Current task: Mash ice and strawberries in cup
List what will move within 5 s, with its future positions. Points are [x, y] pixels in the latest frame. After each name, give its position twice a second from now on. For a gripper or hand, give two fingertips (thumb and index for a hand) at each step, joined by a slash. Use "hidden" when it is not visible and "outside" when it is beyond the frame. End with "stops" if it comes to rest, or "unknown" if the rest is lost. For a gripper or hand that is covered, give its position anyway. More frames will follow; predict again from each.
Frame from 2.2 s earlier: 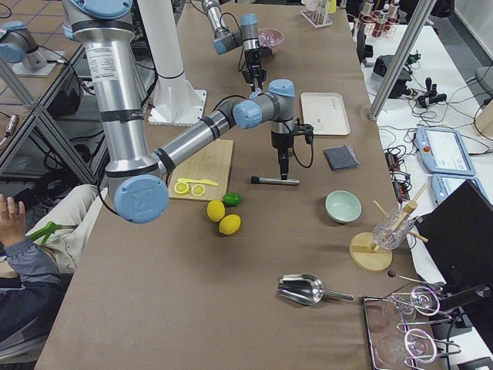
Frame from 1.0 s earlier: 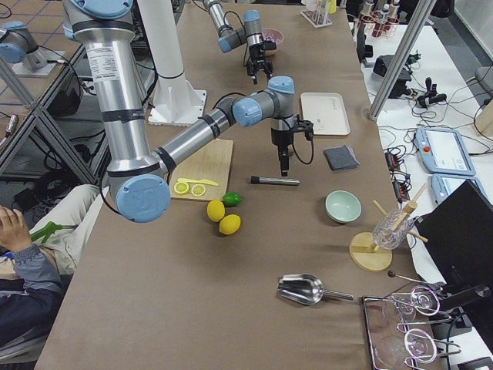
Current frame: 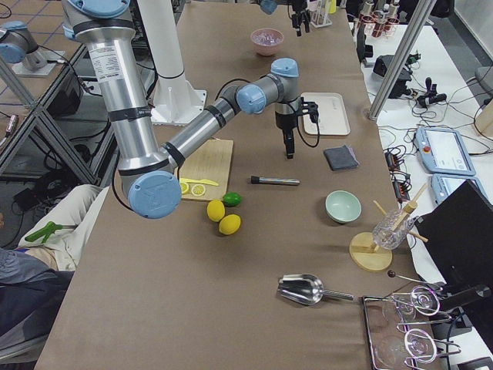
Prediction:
robot's left gripper: [307, 33]/[300, 37] [317, 6]/[312, 12] outside outside outside outside stops
robot's right gripper: [287, 143]/[290, 158] [288, 142]/[291, 157] [287, 142]/[290, 157] [287, 132]/[289, 146] [284, 126]/[285, 140] [295, 138]/[296, 152] [296, 144]/[295, 158] [291, 139]/[291, 153] [289, 140]/[290, 153] [289, 140]/[291, 154] [289, 143]/[292, 157]

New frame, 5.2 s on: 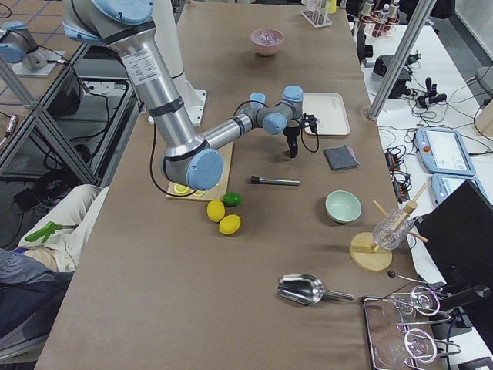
small red strawberry: [290, 153] [290, 153] [291, 150] [293, 146] [291, 136] [286, 116] [280, 96] [270, 93] [266, 94] stops
robot's right gripper: [290, 144]/[293, 157] [289, 146]/[292, 157] [289, 148]/[291, 156] [290, 148]/[291, 153] [293, 134]/[294, 139] [288, 105]/[290, 110] [279, 93]/[281, 98] [268, 91]/[270, 96] [261, 91]/[263, 96] [258, 90]/[262, 97] [259, 84]/[267, 97]

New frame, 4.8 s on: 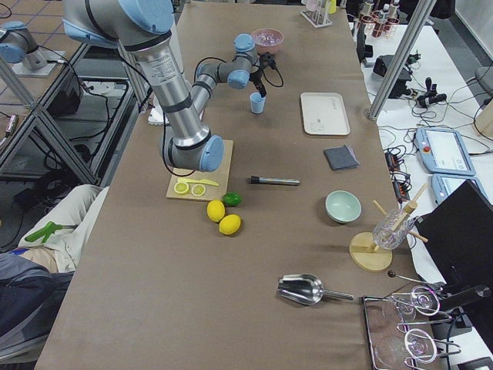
steel muddler with black tip: [275, 181] [275, 181] [275, 181] [275, 181] [275, 181] [275, 181] [275, 181] [275, 181] [276, 180] [278, 178] [285, 164]
green-handled grabber tool: [48, 230] [48, 230] [48, 230] [48, 230] [48, 230] [55, 227] [63, 225] [73, 224] [80, 222] stops
hand on the right: outside outside outside outside [42, 224]/[65, 227] [47, 224]/[68, 225] [56, 222]/[75, 223] [68, 220]/[83, 221] [75, 220]/[88, 219] [73, 223]/[88, 221] [72, 224]/[87, 222]
robot's right gripper: [256, 85]/[263, 97] [272, 88]/[278, 102] [290, 108]/[295, 124] [299, 141]/[302, 158] [296, 160]/[297, 176] [290, 165]/[291, 181] [288, 174]/[290, 190] [287, 177]/[289, 190] [286, 178]/[287, 188] [286, 180]/[287, 184] [294, 171]/[295, 175]

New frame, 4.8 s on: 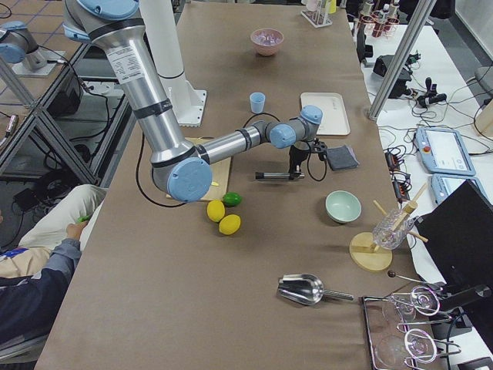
steel muddler with black tip: [280, 176] [293, 145] [306, 115] [314, 89] [304, 77] [295, 65] [287, 58] [280, 65] [273, 71] [267, 76] [264, 79]
robot's right gripper: [290, 175]/[291, 179] [304, 156]/[305, 160] [318, 114]/[319, 119] [327, 79]/[329, 84] [317, 60]/[320, 65] [303, 46]/[306, 51] [290, 49]/[292, 54] [279, 59]/[281, 63] [274, 65]/[276, 69] [270, 67]/[271, 71] [267, 71]/[268, 75]

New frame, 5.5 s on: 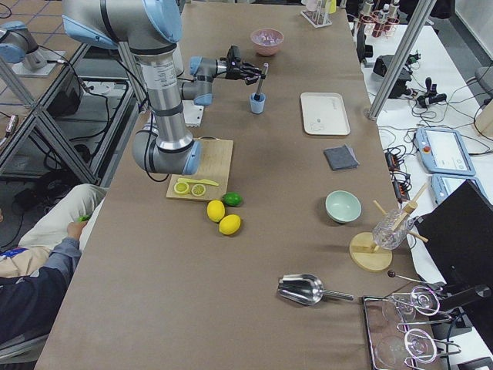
steel muddler with black tip: [261, 82] [261, 83] [261, 81] [261, 73] [260, 76] [260, 79] [260, 78] [260, 76] [261, 74] [281, 88] [301, 101]
robot's right gripper: [265, 73]/[266, 77] [265, 76]/[266, 80] [264, 72]/[265, 76] [264, 64]/[266, 68] [264, 67]/[266, 71] [263, 70]/[264, 74] [263, 74]/[264, 77] [263, 75]/[264, 79] [264, 66]/[266, 69] [282, 64]/[284, 68] [309, 88]/[312, 92]

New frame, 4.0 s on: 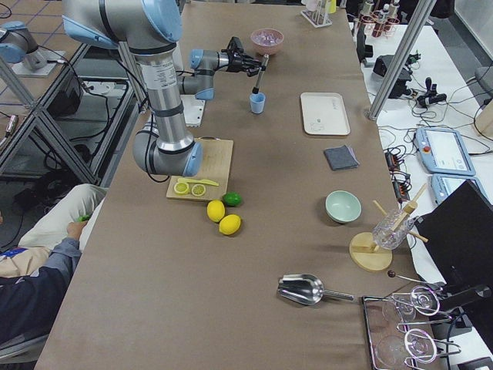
steel muddler with black tip: [260, 74] [281, 87] [301, 101] [300, 121] [295, 144] [289, 166] [282, 175] [281, 178] [281, 180] stops
robot's right gripper: [264, 66]/[266, 69] [281, 64]/[284, 68] [309, 87]/[311, 91] [324, 128]/[325, 134] [319, 158]/[319, 164] [303, 165]/[303, 171] [293, 172]/[293, 177] [291, 176]/[291, 182] [291, 177]/[292, 183] [296, 174]/[297, 187] [305, 166]/[306, 186]

